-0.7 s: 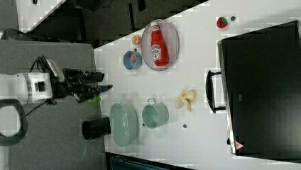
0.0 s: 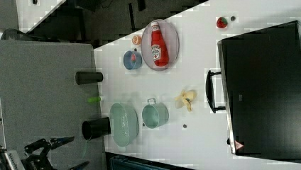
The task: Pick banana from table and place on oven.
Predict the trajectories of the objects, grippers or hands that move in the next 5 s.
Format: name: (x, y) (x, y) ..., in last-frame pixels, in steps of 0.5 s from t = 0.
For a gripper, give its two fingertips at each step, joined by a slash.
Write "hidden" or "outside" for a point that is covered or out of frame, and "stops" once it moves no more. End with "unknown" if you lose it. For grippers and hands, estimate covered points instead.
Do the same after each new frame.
yellow plush peeled banana: (186, 99) (186, 99) (186, 99) (186, 99) (187, 98) (187, 97) (173, 93) (143, 97) (128, 103) (141, 103) (192, 100)
black two-finger gripper: (74, 138)/(89, 162) (106, 120)/(119, 141) (137, 103)/(149, 121) (165, 88)/(176, 103) (174, 92)/(181, 102) (183, 97)/(186, 101) (171, 93)/(174, 96) (143, 97)/(146, 100) (128, 103)/(131, 106) (141, 103)/(145, 107) (190, 99)/(196, 104)

